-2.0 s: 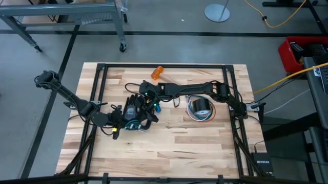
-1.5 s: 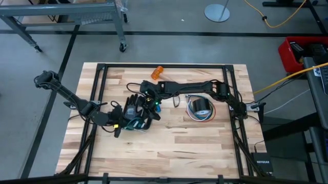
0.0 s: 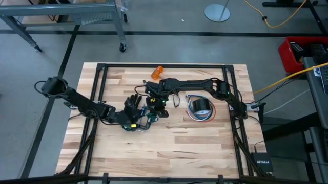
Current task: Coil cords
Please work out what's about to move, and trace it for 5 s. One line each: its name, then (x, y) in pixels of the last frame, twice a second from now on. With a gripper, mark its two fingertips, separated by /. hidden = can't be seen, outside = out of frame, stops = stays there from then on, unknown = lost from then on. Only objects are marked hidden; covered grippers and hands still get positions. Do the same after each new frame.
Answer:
black spool of green wire: (153, 118) (153, 116) (151, 115) (148, 113) (146, 111) (144, 109) (145, 106) (145, 105) (146, 104) (148, 103) (151, 101)
robot's left gripper: (144, 112)/(145, 115) (143, 114)/(144, 118) (144, 114)/(145, 117) (145, 115)/(145, 115) (150, 114)/(150, 114) (150, 118)/(150, 118) (147, 120)/(147, 120) (146, 121)/(146, 121) (144, 122)/(144, 122) (144, 123)/(144, 123) (140, 130)/(140, 130)
robot's right gripper: (155, 114)/(155, 114) (156, 112)/(156, 112) (154, 113)/(154, 113) (153, 111)/(153, 111) (148, 109)/(148, 109) (142, 104)/(142, 104) (143, 101)/(143, 101) (143, 100)/(143, 100) (143, 100)/(143, 100) (143, 99)/(143, 99) (145, 86)/(145, 86)

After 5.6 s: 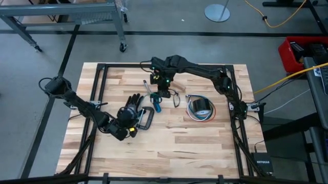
black spool of green wire: (155, 98) (149, 99) (139, 88) (145, 81) (155, 81) (160, 89) (159, 94) (149, 94) (142, 77) (151, 75) (162, 80)
robot's left gripper: (139, 120)/(139, 120) (144, 113)/(144, 113) (152, 115)/(152, 115) (148, 120)/(148, 120) (141, 111)/(141, 111) (135, 107)/(135, 107) (132, 99)/(132, 99) (137, 100)/(137, 100) (145, 112)/(145, 112) (142, 114)/(142, 114) (135, 109)/(135, 109)
robot's right gripper: (158, 94)/(158, 94) (153, 97)/(153, 97) (142, 83)/(142, 83) (146, 72)/(146, 72) (161, 78)/(161, 78) (165, 87)/(165, 87) (164, 92)/(164, 92) (152, 89)/(152, 89) (144, 71)/(144, 71) (157, 72)/(157, 72) (167, 76)/(167, 76)

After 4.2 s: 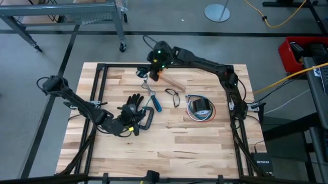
black spool of green wire: (142, 74) (157, 76) (165, 83) (165, 90) (159, 93) (147, 87) (140, 79) (143, 71) (146, 72) (151, 76) (157, 79)
robot's left gripper: (145, 115)/(145, 115) (139, 113)/(139, 113) (133, 107)/(133, 107) (131, 98)/(131, 98) (130, 89)/(130, 89) (140, 90)/(140, 90) (146, 106)/(146, 106) (151, 117)/(151, 117) (144, 118)/(144, 118) (136, 114)/(136, 114) (127, 100)/(127, 100)
robot's right gripper: (146, 69)/(146, 69) (162, 72)/(162, 72) (170, 80)/(170, 80) (172, 88)/(172, 88) (163, 92)/(163, 92) (149, 88)/(149, 88) (147, 74)/(147, 74) (143, 64)/(143, 64) (151, 68)/(151, 68) (159, 70)/(159, 70) (161, 78)/(161, 78)

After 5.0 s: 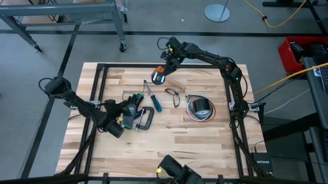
black spool of green wire: (157, 79) (155, 82) (154, 85) (149, 82) (148, 73) (152, 69) (158, 69) (161, 69) (161, 69) (167, 66) (186, 66)
robot's left gripper: (127, 100)/(127, 100) (125, 89)/(125, 89) (122, 80)/(122, 80) (138, 81)/(138, 81) (153, 101)/(153, 101) (153, 110)/(153, 110) (145, 111)/(145, 111) (132, 114)/(132, 114) (133, 122)/(134, 123) (140, 119)/(144, 120) (141, 112)/(145, 114)
robot's right gripper: (161, 78)/(161, 78) (163, 86)/(163, 86) (160, 85)/(160, 85) (153, 79)/(154, 79) (153, 67)/(153, 67) (154, 62)/(154, 62) (163, 66)/(163, 66) (164, 65)/(164, 65) (164, 65)/(164, 65) (169, 61)/(169, 61) (190, 61)/(190, 61)

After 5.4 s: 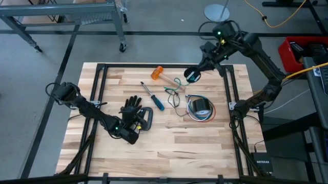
black spool of green wire: (190, 77) (193, 80) (196, 84) (197, 87) (194, 88) (192, 90) (189, 91) stops
robot's left gripper: (142, 105)/(147, 108) (143, 103)/(148, 105) (144, 100)/(148, 103) (155, 101)/(159, 105) (166, 92)/(168, 97) (170, 79)/(171, 84) (178, 81)/(179, 87) (176, 83)/(177, 88) (175, 84)/(177, 89) (175, 80)/(176, 84) (177, 79)/(178, 84)
robot's right gripper: (195, 72)/(195, 72) (195, 78)/(195, 78) (204, 86)/(204, 86) (203, 86)/(203, 86) (199, 87)/(199, 87) (198, 88)/(198, 88) (193, 90)/(193, 90) (192, 89)/(192, 88) stops

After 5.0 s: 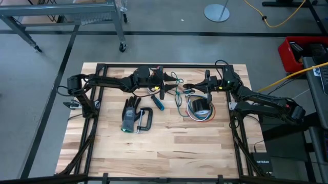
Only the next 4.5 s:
black spool of green wire: (187, 89) (189, 93) (190, 97) (191, 98) (192, 96) (194, 94) (195, 93) (195, 91) (192, 88) (190, 85)
robot's left gripper: (177, 79)/(178, 84) (178, 81)/(178, 87) (177, 87)/(177, 93) (178, 94)/(178, 100) (179, 97)/(178, 103) (179, 99)/(178, 103) (178, 98)/(178, 98) (179, 88)/(179, 88) (178, 82)/(178, 82) (175, 80)/(175, 80)
robot's right gripper: (192, 86)/(192, 86) (193, 89)/(193, 89) (196, 93)/(196, 93) (197, 93)/(197, 93) (198, 91)/(198, 91) (199, 89)/(199, 89) (201, 89)/(201, 89) (199, 87)/(199, 87) (195, 86)/(195, 86) (196, 82)/(196, 82)

